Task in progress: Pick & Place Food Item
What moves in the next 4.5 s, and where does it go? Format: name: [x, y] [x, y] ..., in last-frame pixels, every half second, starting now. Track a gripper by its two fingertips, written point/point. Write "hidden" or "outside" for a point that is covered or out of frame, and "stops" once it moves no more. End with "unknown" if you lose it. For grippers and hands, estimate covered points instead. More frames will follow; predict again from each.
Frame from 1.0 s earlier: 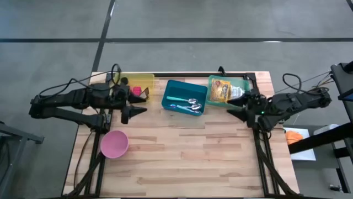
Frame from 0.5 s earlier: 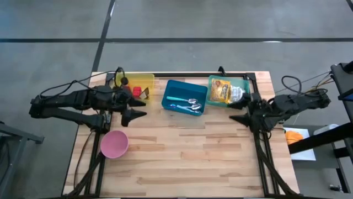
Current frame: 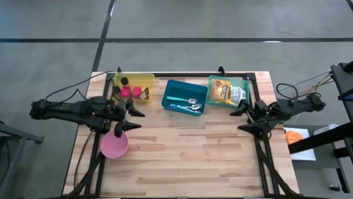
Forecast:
robot's left gripper: [146, 117]/[142, 127] [138, 118]/[133, 128] [140, 122]/[136, 132] [142, 127]/[137, 137] stops
robot's right gripper: [236, 127]/[229, 115] [240, 130]/[232, 118] [238, 133]/[230, 122] [238, 137]/[230, 124] stops

